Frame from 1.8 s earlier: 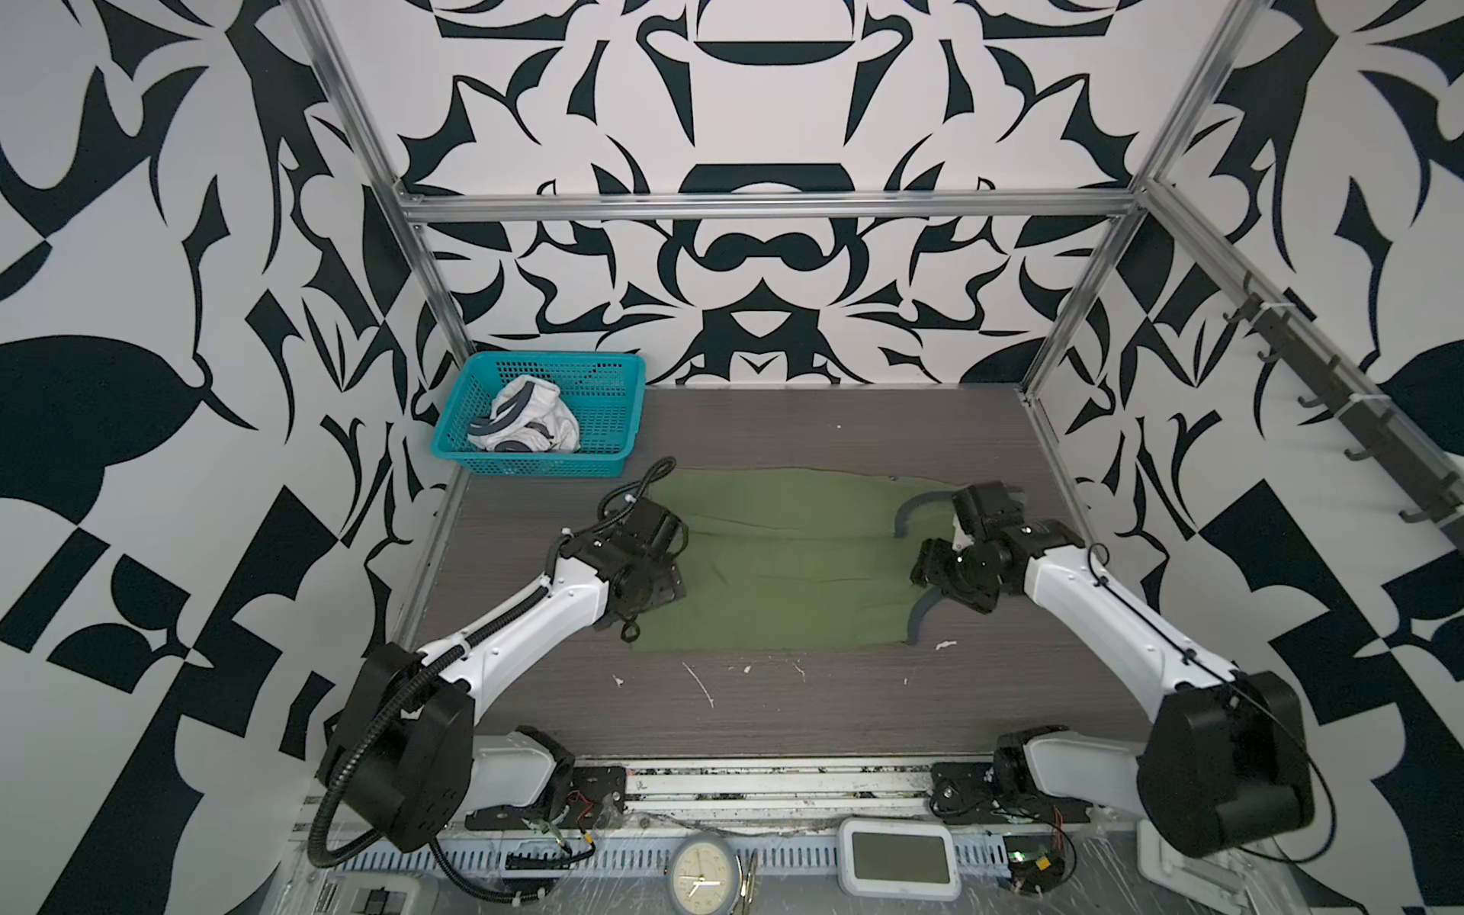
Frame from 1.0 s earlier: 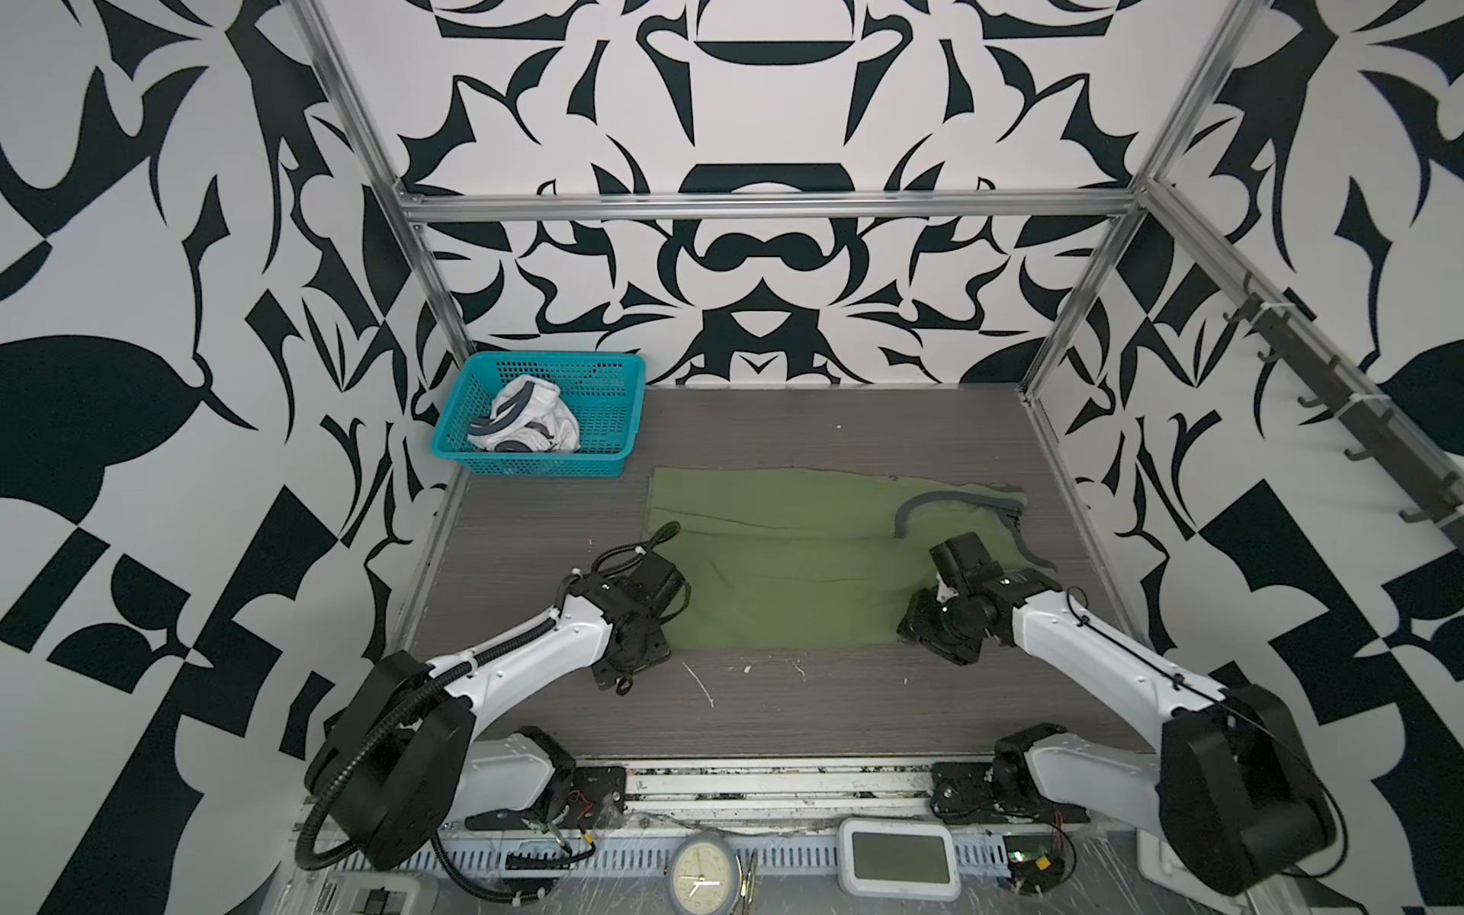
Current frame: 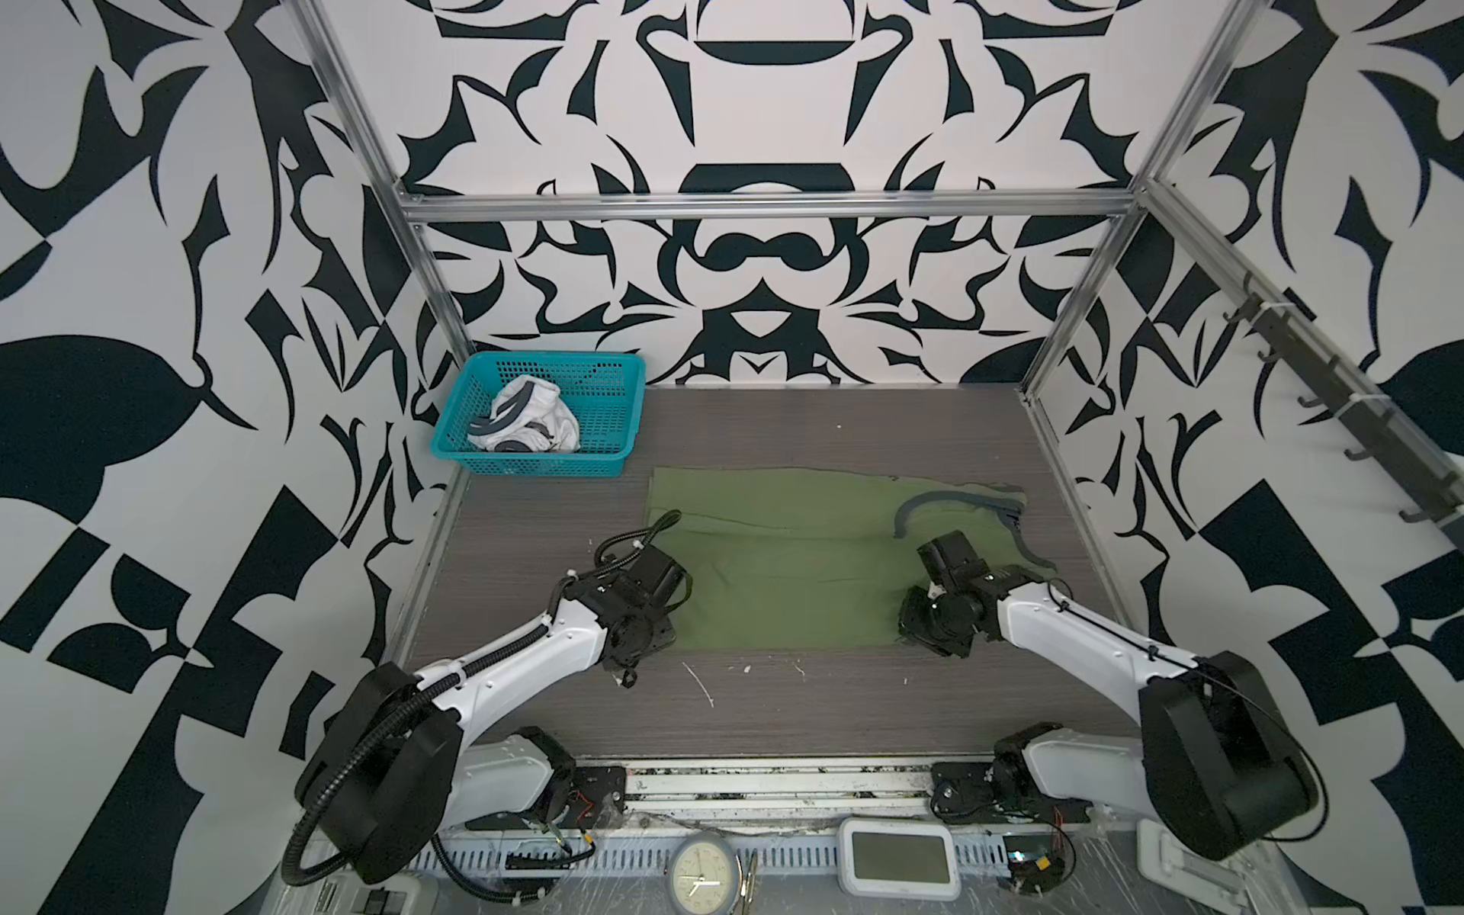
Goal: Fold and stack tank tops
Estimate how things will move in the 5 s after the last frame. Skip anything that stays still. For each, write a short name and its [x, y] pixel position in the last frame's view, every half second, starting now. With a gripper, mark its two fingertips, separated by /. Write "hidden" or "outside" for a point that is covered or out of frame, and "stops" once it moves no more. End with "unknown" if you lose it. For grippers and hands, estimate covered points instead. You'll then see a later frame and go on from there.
green tank top: [814, 556] [814, 556] [816, 554] [819, 534] [822, 527] stops
robot's left gripper: [631, 646]/[658, 633] [634, 652]/[648, 645] [654, 619]/[656, 618] [653, 559]/[655, 558] [651, 536]/[653, 535] [643, 531]/[654, 525] [653, 531]/[677, 519] [654, 543]/[677, 532] [636, 537]/[663, 523] [673, 539]/[703, 527] [672, 531]/[701, 518]
robot's right gripper: [900, 630]/[915, 638] [901, 632]/[913, 638] [902, 614]/[903, 614] [887, 558]/[889, 558] [889, 543]/[893, 545] [885, 524]/[908, 530] [873, 551]/[894, 557] [884, 529]/[886, 529] [887, 528]/[912, 535] [983, 554]/[1014, 577] [1006, 571]/[1027, 601]

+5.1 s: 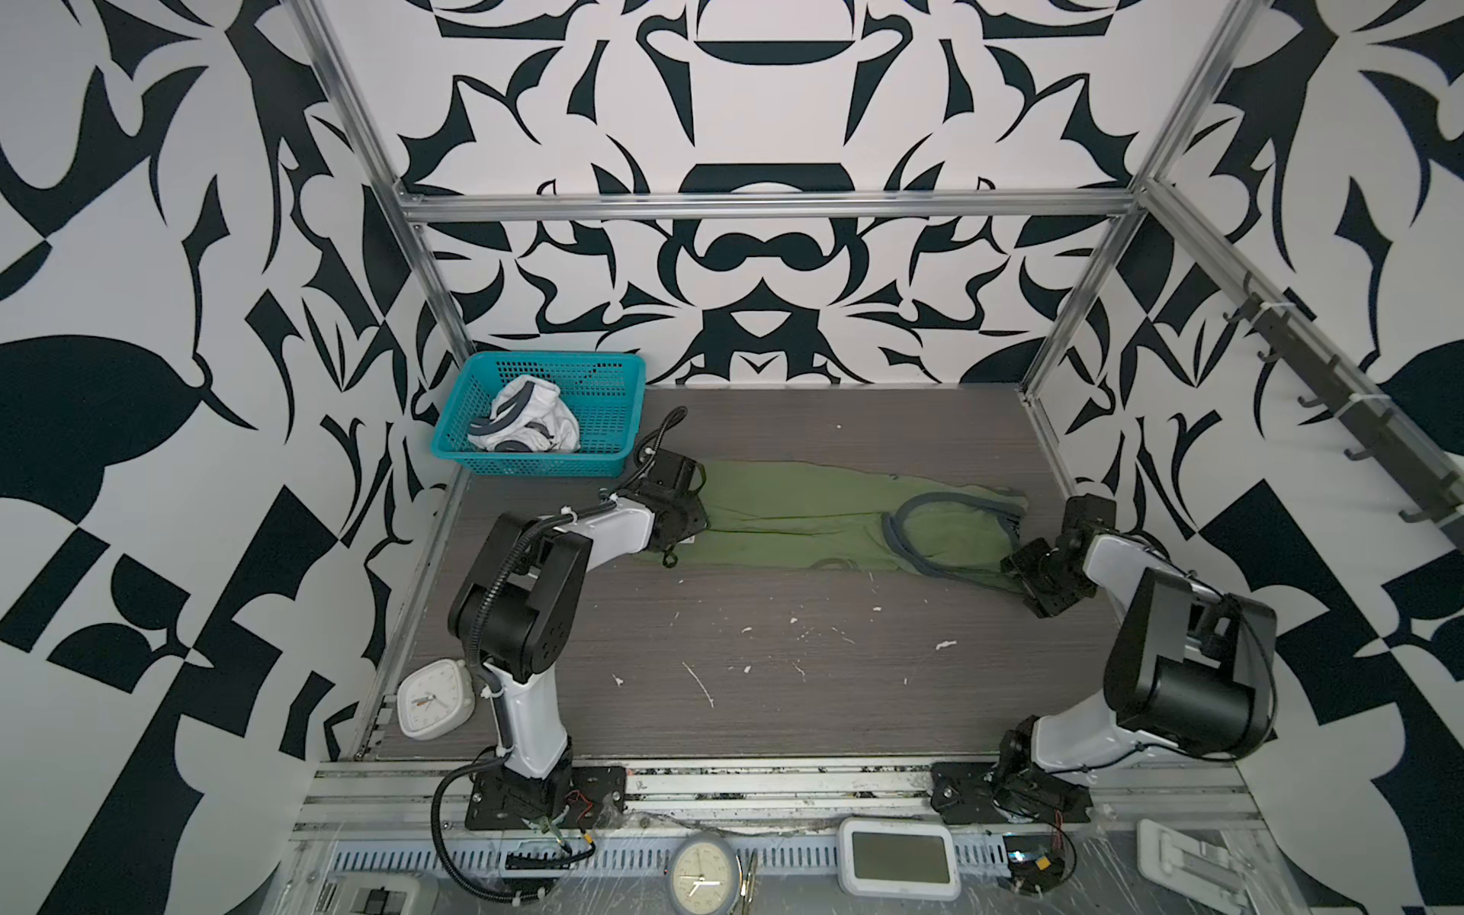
green tank top: [826, 519] [825, 519] [823, 519] [823, 519] [819, 520] [805, 523] [791, 525] stops
robot's left gripper: [670, 531]/[699, 518] [668, 533]/[696, 518] [665, 534]/[693, 520] [663, 536]/[691, 521] [661, 539]/[690, 524] [657, 553]/[687, 538] [668, 594]/[700, 580] [699, 654]/[739, 644] [721, 613]/[759, 609] [686, 600]/[720, 594] [674, 596]/[704, 589]
robot's right gripper: [1005, 572]/[1024, 600] [1013, 577]/[1018, 585] [1023, 570]/[1025, 572] [1021, 552]/[1026, 558] [1016, 526]/[1059, 564] [900, 527]/[951, 545] [868, 528]/[914, 534] [855, 483]/[901, 479] [849, 492]/[899, 491] [812, 537]/[854, 538] [816, 518]/[857, 515]

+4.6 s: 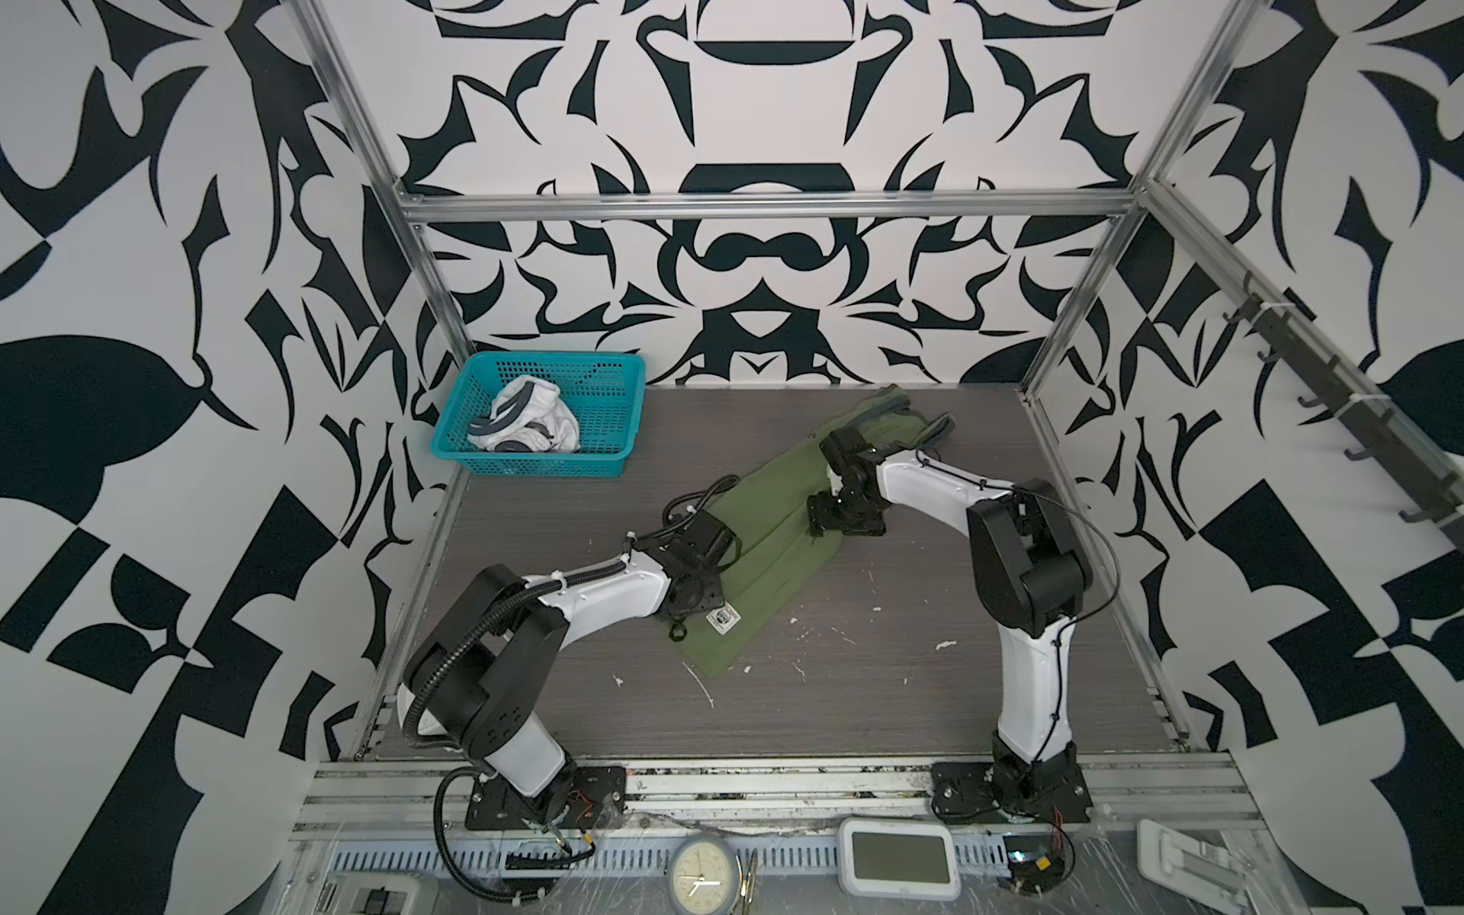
green tank top: [789, 522] [787, 532] [785, 542] [784, 546] [783, 549] [782, 549] [802, 532] [815, 502] [811, 493] stops
robot's left gripper: [677, 600]/[710, 592] [678, 603]/[707, 596] [731, 665]/[764, 665] [649, 630]/[691, 618] [642, 655]/[680, 643] [668, 662]/[684, 657] [729, 677]/[730, 677] [776, 537]/[777, 536] [770, 496]/[771, 496] [760, 484]/[781, 478] [710, 516]/[751, 506]
robot's right gripper: [814, 531]/[855, 531] [819, 509]/[860, 506] [818, 503]/[862, 498] [838, 560]/[884, 567] [796, 672]/[829, 683] [792, 694]/[797, 696] [844, 674]/[845, 674] [875, 564]/[875, 565] [860, 524]/[860, 524] [855, 510]/[874, 523] [864, 529]/[894, 547]

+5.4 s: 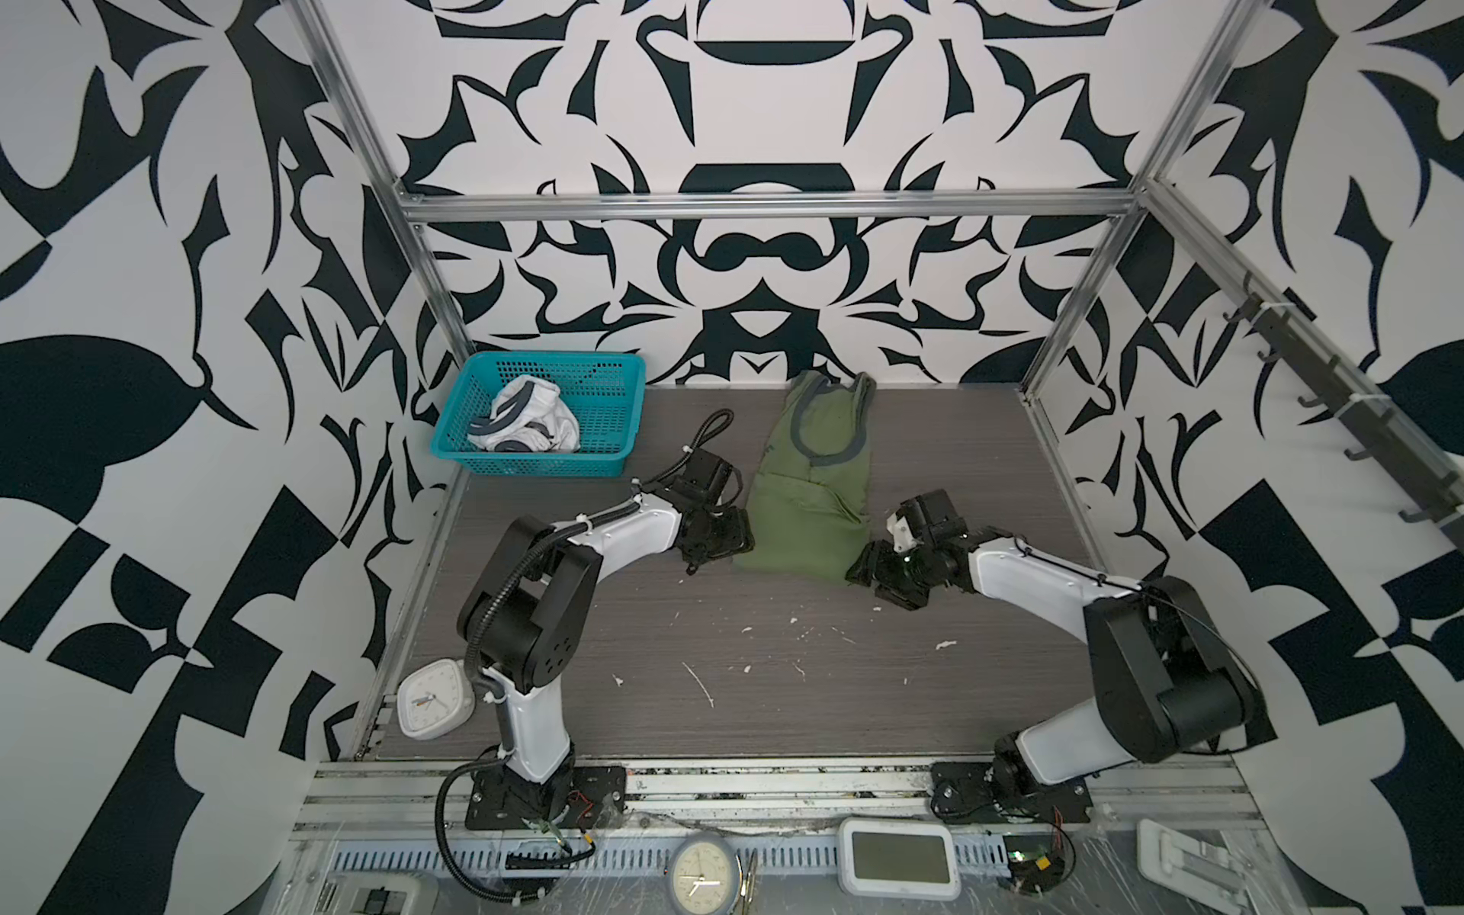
green tank top: [812, 487] [805, 500] [798, 512] [798, 531] [787, 503] [787, 494] [787, 494] [789, 486] [791, 477] [791, 466] [789, 453]
robot's left gripper: [721, 553]/[754, 543] [744, 555]/[758, 551] [743, 597]/[744, 596] [756, 582]/[757, 582] [748, 465]/[749, 464] [735, 434]/[759, 416] [707, 466]/[738, 450] [732, 454]/[749, 446] [746, 435]/[747, 435] [745, 398]/[747, 397] [717, 425]/[741, 406]
robot's right gripper: [847, 576]/[874, 592] [848, 575]/[856, 579] [863, 594]/[864, 594] [867, 581]/[868, 582] [843, 478]/[844, 478] [832, 446]/[849, 462] [832, 463]/[853, 476] [828, 470]/[834, 473] [831, 455]/[831, 455] [830, 421]/[831, 421] [828, 429]/[844, 439]

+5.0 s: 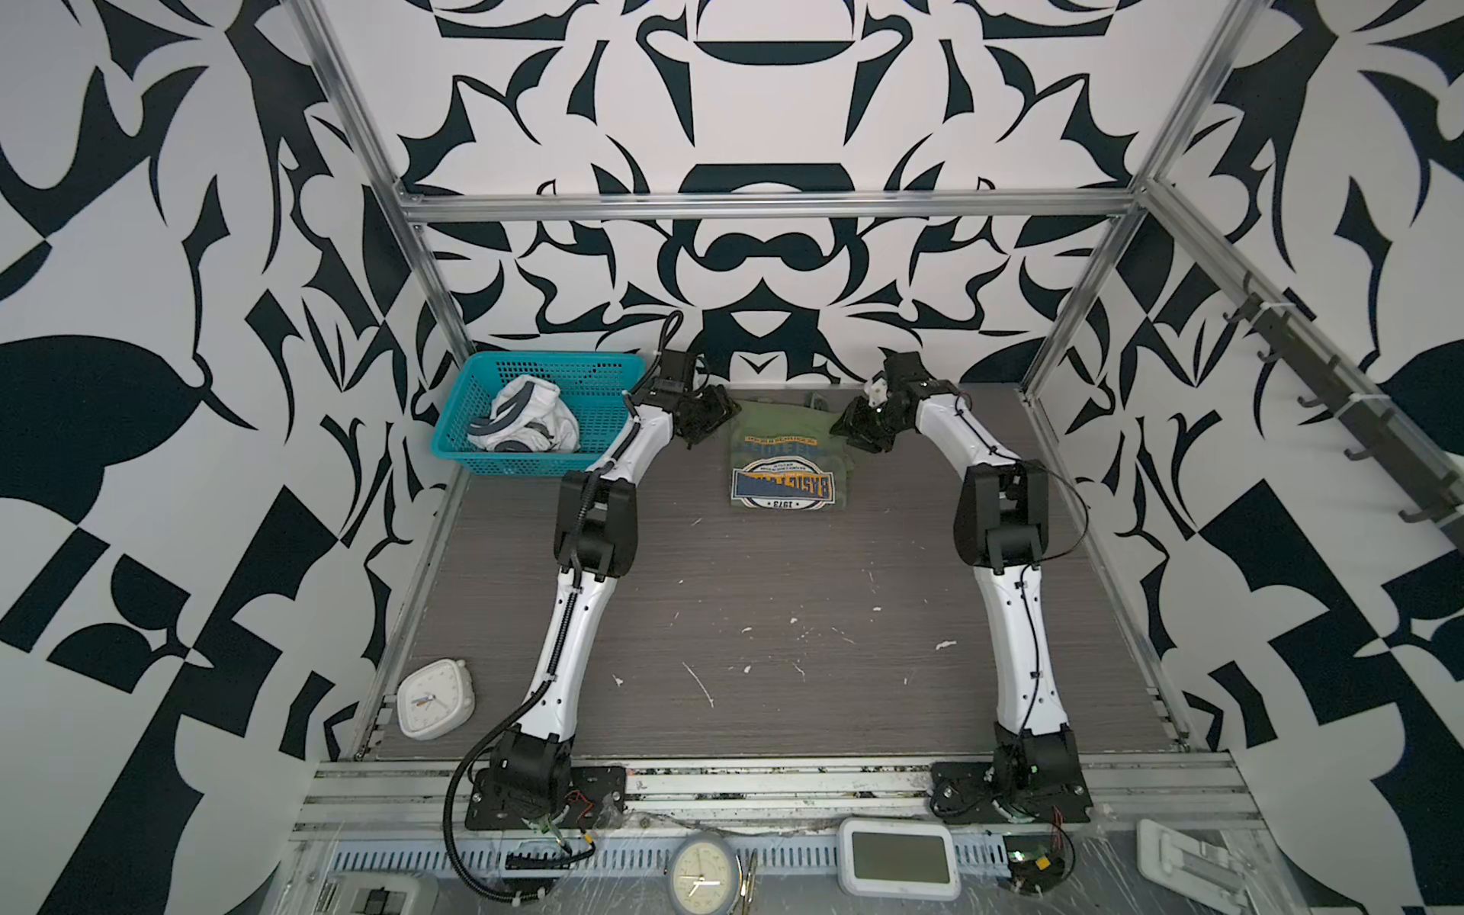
green tank top: [789, 453] [788, 454] [787, 455] [791, 521] [791, 574] [791, 583] [790, 580] [782, 561] [779, 535] [778, 520] [779, 517]
robot's left gripper: [717, 425]/[741, 406] [716, 406]/[746, 386] [742, 430]/[763, 417] [747, 488]/[756, 483] [725, 549]/[751, 539] [726, 532]/[753, 524] [738, 524]/[739, 523] [734, 497]/[735, 497] [737, 472]/[738, 472] [726, 472]/[737, 467] [693, 472]/[735, 453]
robot's right gripper: [828, 429]/[844, 439] [832, 404]/[852, 414] [815, 428]/[831, 435] [827, 490]/[832, 492] [830, 539]/[853, 545] [829, 533]/[845, 537] [834, 526]/[834, 526] [831, 499]/[831, 499] [828, 489]/[828, 489] [826, 475]/[838, 481] [797, 467]/[840, 471]

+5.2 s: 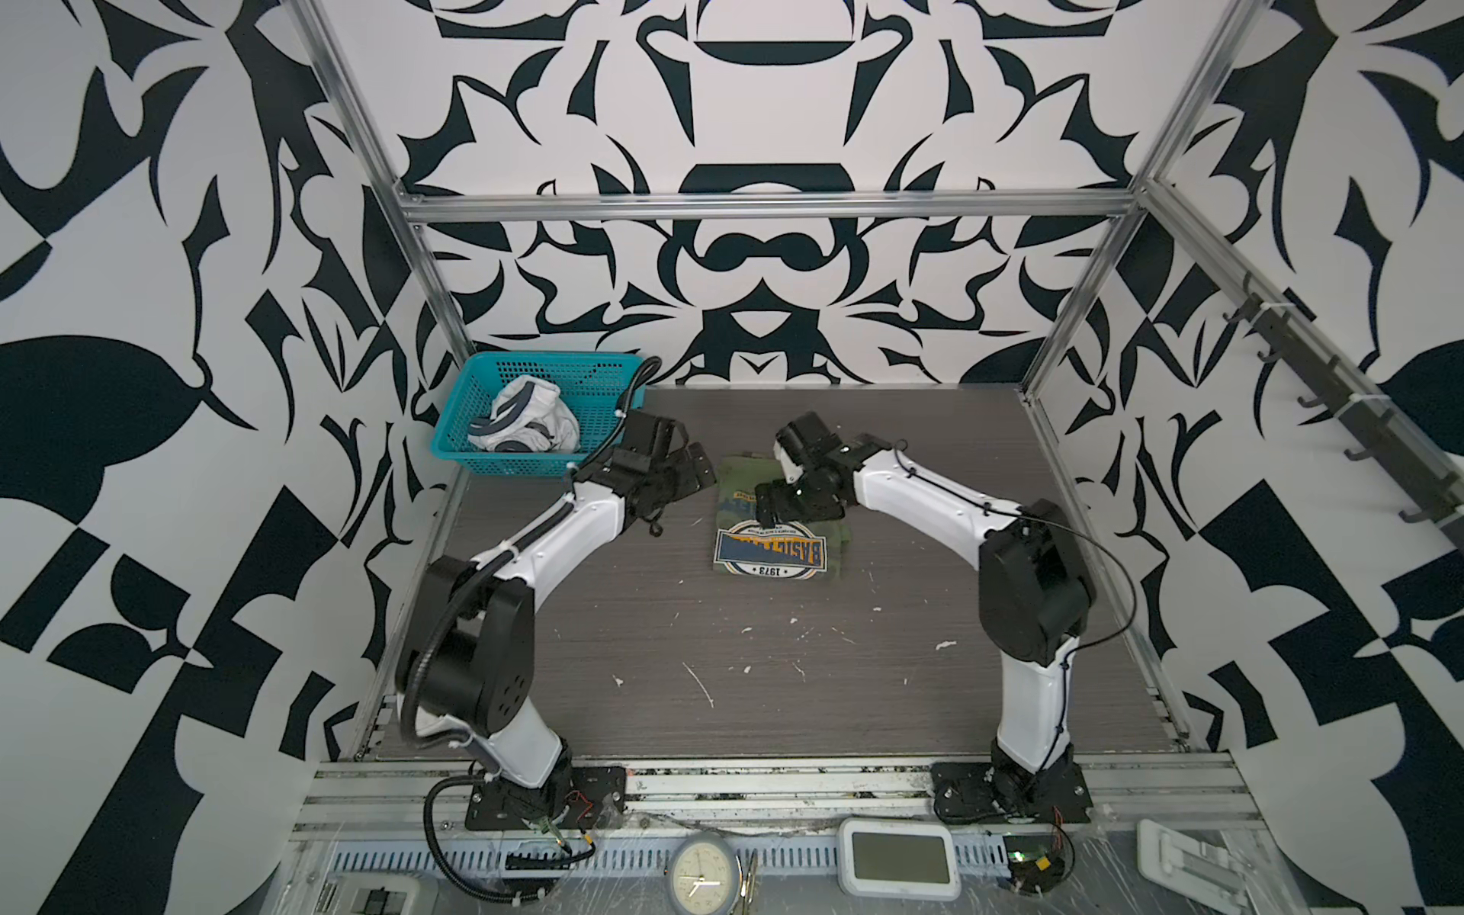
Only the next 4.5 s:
green tank top: [780, 517] [801, 508] [805, 506] [805, 506] [826, 496] [875, 478] [925, 460] [945, 453] stops
white tank top: [526, 419] [526, 419] [526, 419] [526, 419] [526, 419] [527, 419] [528, 419] [527, 407] [560, 377] [713, 425]
robot's left gripper: [663, 488]/[710, 466] [585, 508]/[632, 476] [563, 472]/[609, 436] [547, 474]/[593, 438] [530, 475]/[575, 437] [528, 453]/[572, 416] [497, 413]/[549, 390] [528, 401]/[529, 401] [549, 259]/[551, 258] [724, 293]/[727, 293]
robot's right gripper: [761, 515]/[808, 509] [814, 506]/[858, 498] [899, 472]/[943, 468] [800, 490]/[847, 474] [814, 497]/[859, 485] [922, 454]/[970, 455] [931, 443]/[983, 447] [888, 465]/[940, 479] [901, 476]/[952, 494] [905, 472]/[954, 490]

